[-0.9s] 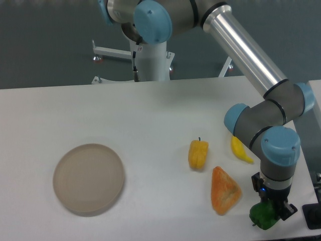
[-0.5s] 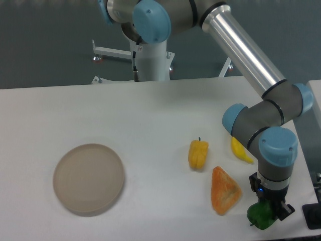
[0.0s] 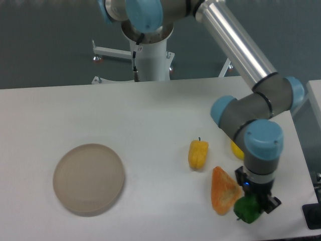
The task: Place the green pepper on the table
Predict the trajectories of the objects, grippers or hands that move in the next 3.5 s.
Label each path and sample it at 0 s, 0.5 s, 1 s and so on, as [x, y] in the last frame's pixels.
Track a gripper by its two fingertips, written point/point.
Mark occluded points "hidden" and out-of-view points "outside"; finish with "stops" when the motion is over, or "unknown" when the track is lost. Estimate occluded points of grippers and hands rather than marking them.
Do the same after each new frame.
green pepper: [248, 208] [202, 202] [170, 209] [167, 208] [164, 208] stops
gripper: [262, 208]/[253, 199] [210, 198]/[201, 191] [179, 205]/[169, 200] [172, 203]/[162, 199] [172, 202]/[162, 198] [172, 202]/[162, 198] [172, 203]/[161, 198] [180, 204]/[154, 194]

